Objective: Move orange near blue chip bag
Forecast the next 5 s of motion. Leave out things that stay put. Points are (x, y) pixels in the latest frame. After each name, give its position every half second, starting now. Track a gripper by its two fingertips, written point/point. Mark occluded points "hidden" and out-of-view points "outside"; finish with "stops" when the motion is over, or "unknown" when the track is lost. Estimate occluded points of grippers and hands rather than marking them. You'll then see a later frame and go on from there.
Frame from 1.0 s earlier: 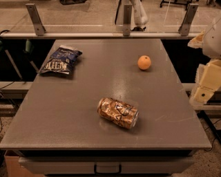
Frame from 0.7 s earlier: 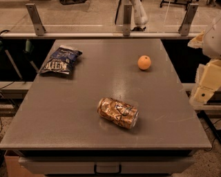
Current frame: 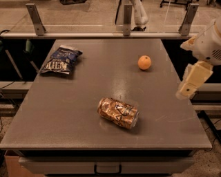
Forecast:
orange: (144, 63) (144, 63) (144, 63) (144, 63) (144, 63) (144, 63) (150, 56) (155, 50) (151, 51) (132, 53) (112, 54)
robot gripper: (180, 96)/(181, 46) (170, 86)/(175, 44) (160, 76)/(170, 41) (152, 74)/(162, 45) (145, 73)/(153, 51) (140, 71)/(145, 57) (145, 63)/(149, 52) (150, 57)/(154, 45) (146, 58)/(151, 47) (127, 61)/(132, 49) (107, 61)/(112, 49)

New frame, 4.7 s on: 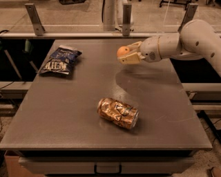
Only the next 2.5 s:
orange: (124, 53) (105, 54) (92, 56) (87, 61) (84, 65) (83, 66)
robot gripper: (119, 60)/(124, 48) (101, 61)/(106, 49) (88, 64)/(94, 52) (83, 68)/(88, 56) (80, 72)/(85, 60) (81, 78)/(90, 54)

